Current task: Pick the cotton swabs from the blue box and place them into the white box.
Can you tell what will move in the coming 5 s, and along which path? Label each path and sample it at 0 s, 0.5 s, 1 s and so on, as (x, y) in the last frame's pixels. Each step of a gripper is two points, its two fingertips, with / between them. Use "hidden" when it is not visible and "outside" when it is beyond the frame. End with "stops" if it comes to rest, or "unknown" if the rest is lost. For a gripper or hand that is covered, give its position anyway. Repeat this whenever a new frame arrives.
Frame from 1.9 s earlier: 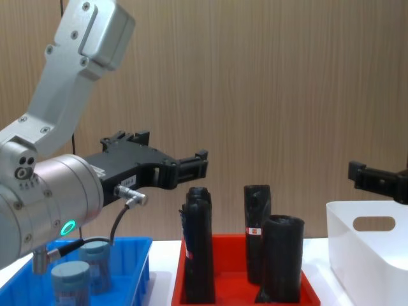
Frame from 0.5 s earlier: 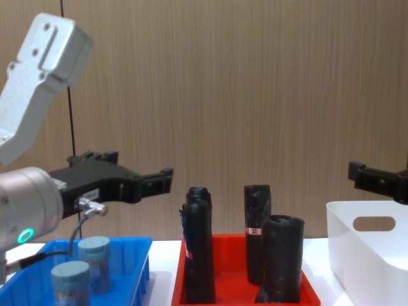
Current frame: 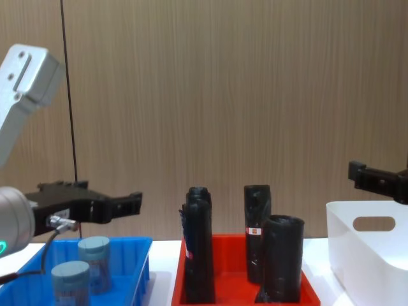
cotton swab jar with blue lid: (71, 288) (71, 288) (71, 288) (71, 288) (71, 288) (71, 288) (72, 288) (73, 281) (81, 259) (102, 222) (131, 202)
left gripper: (84, 186)/(137, 198) (60, 223)/(114, 231) (47, 246)/(101, 251) (41, 256)/(92, 263) (40, 260)/(89, 268) (48, 265)/(94, 273) (59, 270)/(95, 277) (61, 262)/(95, 268) (67, 240)/(101, 245) (86, 204)/(121, 208) (115, 182)/(149, 189)

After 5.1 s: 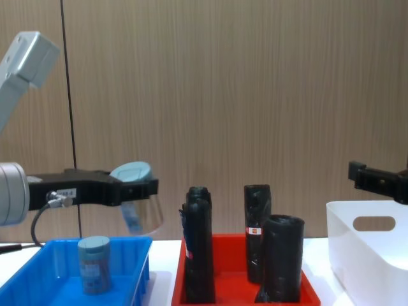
cotton swab jar with blue lid: (137, 198) (173, 194) (198, 201) (223, 209) (230, 211) stops
left gripper: (121, 178)/(154, 186) (156, 171)/(187, 182) (184, 175)/(212, 190) (212, 178)/(236, 197) (220, 180)/(243, 199) stops
right gripper: (352, 170)/(407, 157) (352, 170)/(407, 157) (352, 170)/(407, 157) (352, 170)/(407, 157) (341, 176)/(397, 162) (322, 187)/(372, 168) (301, 205)/(344, 180) (281, 226)/(318, 193) (261, 237)/(295, 200) (235, 241)/(270, 204) (215, 240)/(251, 205)

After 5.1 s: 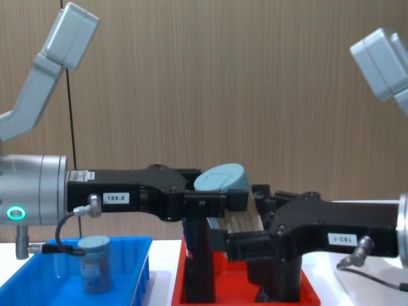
cotton swab jar with blue lid: (231, 211) (229, 212) (226, 214) (240, 209) (281, 196) (341, 178) (379, 204) (401, 260) hidden hidden hidden
left gripper: (221, 180)/(244, 200) (221, 180)/(244, 200) (220, 178)/(246, 204) (219, 178)/(247, 205) (219, 178)/(247, 205) (219, 178)/(247, 205) (219, 178)/(247, 205) (219, 178)/(247, 205) (219, 178)/(248, 205) (214, 177)/(250, 203) (205, 171)/(246, 197)
right gripper: (212, 240)/(247, 205) (208, 241)/(235, 212) (207, 241)/(231, 215) (221, 234)/(247, 210) (264, 218)/(291, 198) (322, 198)/(352, 182) (362, 196)/(388, 183) (389, 208)/(405, 195) (394, 213)/(407, 200) (381, 209)/(407, 197) (368, 197)/(407, 184)

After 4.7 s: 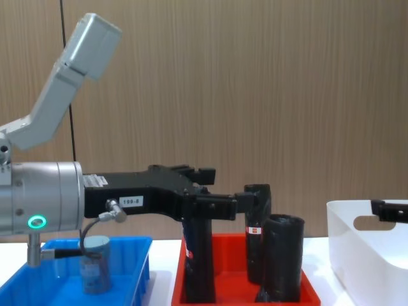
left gripper: (212, 176)/(251, 202) (200, 168)/(243, 193) (188, 161)/(236, 184) (173, 152)/(224, 174) (156, 143)/(212, 163) (146, 137)/(204, 157) stops
right gripper: (374, 207)/(407, 194) (364, 190)/(407, 178) (354, 174)/(407, 161) (352, 170)/(407, 157) (352, 170)/(407, 157) (346, 176)/(401, 163) (330, 190)/(382, 177) (315, 204)/(364, 190) (301, 218)/(347, 203) (288, 230)/(333, 215) (274, 242)/(320, 227)

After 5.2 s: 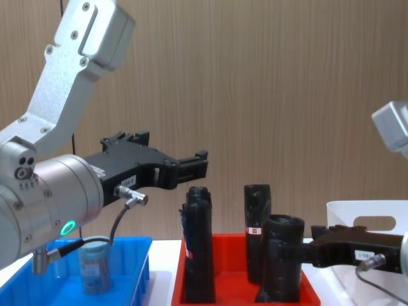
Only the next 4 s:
thick black garbage bag roll: (282, 259) (282, 258) (281, 256) (288, 209) (315, 180) (357, 163) (393, 157) (400, 208) (407, 245)
right gripper: (269, 247)/(314, 232) (267, 243)/(293, 230) (267, 233)/(293, 223) (276, 179)/(302, 168) (305, 148)/(331, 137) (347, 132)/(374, 122) (384, 127)/(407, 117) (388, 177)/(407, 166) (388, 165)/(407, 154)

